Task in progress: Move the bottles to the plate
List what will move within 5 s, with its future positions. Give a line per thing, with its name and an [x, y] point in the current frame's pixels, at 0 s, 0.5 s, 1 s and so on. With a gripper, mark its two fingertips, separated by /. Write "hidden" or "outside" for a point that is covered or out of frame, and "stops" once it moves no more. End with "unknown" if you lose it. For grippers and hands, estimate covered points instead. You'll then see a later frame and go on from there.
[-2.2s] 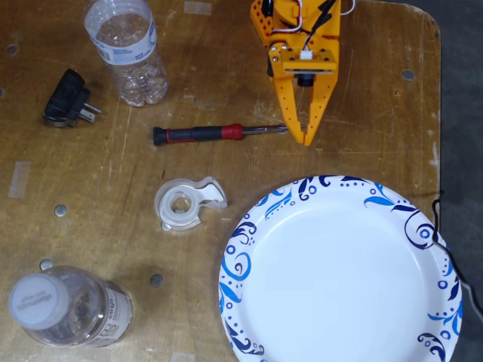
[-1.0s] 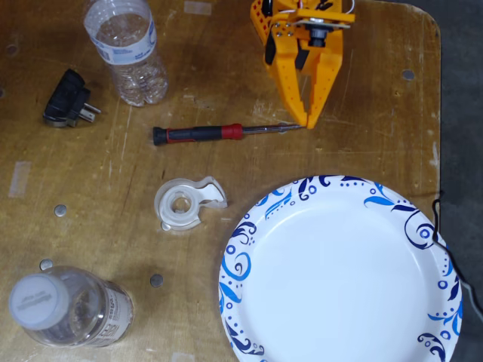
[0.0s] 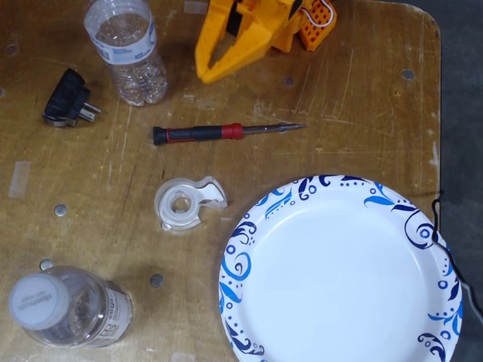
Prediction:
clear water bottle with blue label: [126, 45] [126, 45] [126, 45] [126, 45] [126, 45] [126, 45] [128, 48] [134, 56] [155, 84] [223, 174] [326, 224]
gripper: [193, 74]/[193, 74] outside outside outside [90, 11]/outside outside outside outside [116, 4]/[104, 3] [183, 161]/[166, 161] [356, 253]/[335, 255]

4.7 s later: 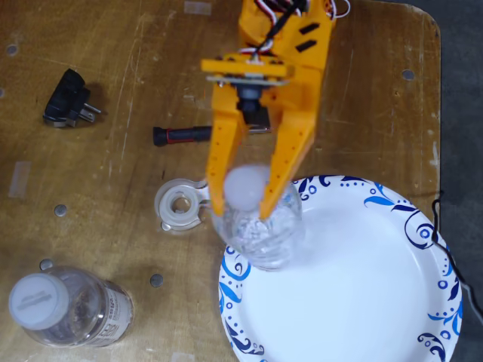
clear water bottle with blue label: [257, 219] [371, 228] [374, 234] [379, 229] [382, 225] [382, 225] [387, 225] stops
gripper: [244, 223]/[226, 223] [402, 255]/[380, 258] [409, 246]/[390, 251] [429, 236]/[411, 242] [423, 228]/[405, 234] [422, 231]/[386, 242] [449, 195]/[391, 221] [269, 135]/[209, 145] [96, 251]/[55, 235] [51, 330]/[8, 299] [58, 344]/[18, 312]

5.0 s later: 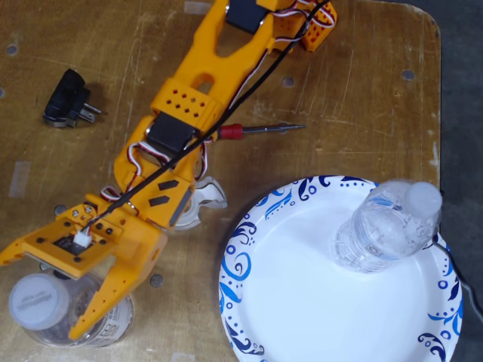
vitaminwater bottle with wide cap: [72, 307] [70, 306] [64, 302] [63, 297] [192, 235] [240, 113] [277, 21] [285, 130] [295, 227] [296, 249] [294, 246]
gripper: [58, 344]/[18, 312] [46, 359]/[10, 332] [19, 345]/[0, 328] [16, 343]/outside [162, 292]/[129, 279] [275, 184]/[238, 177] [285, 22]/[247, 22] [278, 172]/[246, 172] [308, 236]/[273, 240] [330, 256]/[294, 261] [332, 258]/[298, 261]

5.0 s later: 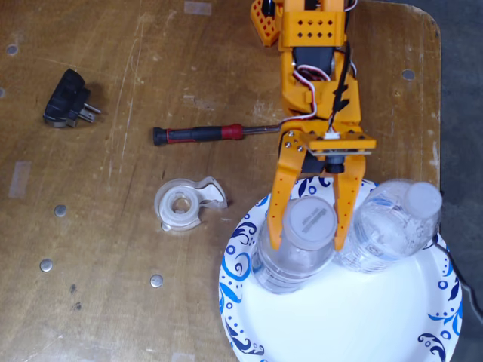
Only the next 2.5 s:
vitaminwater bottle with wide cap: [294, 246] [304, 245] [302, 244] [305, 244] [308, 243] [309, 243]
gripper: [332, 258]/[298, 261] [341, 262]/[308, 264] [335, 262]/[302, 264] [344, 259]/[289, 266] [344, 255]/[272, 264] [351, 192]/[277, 214]

